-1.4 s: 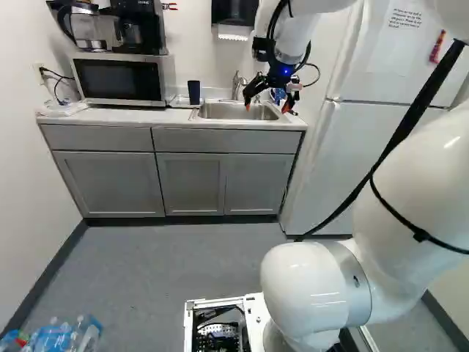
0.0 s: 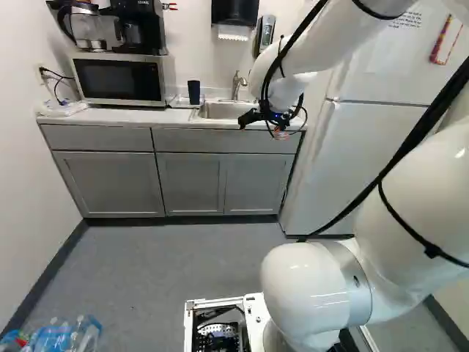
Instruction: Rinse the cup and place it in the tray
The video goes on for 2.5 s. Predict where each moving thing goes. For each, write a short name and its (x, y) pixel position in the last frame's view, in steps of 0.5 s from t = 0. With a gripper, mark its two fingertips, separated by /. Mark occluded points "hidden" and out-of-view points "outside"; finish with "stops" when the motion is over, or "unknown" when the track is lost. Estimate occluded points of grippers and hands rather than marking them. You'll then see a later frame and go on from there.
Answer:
black gripper with orange fingertips: (241, 128)/(275, 132) (240, 137)/(275, 141) (240, 146)/(274, 150) (239, 154)/(274, 158) (240, 158)/(275, 161) (240, 160)/(276, 163)

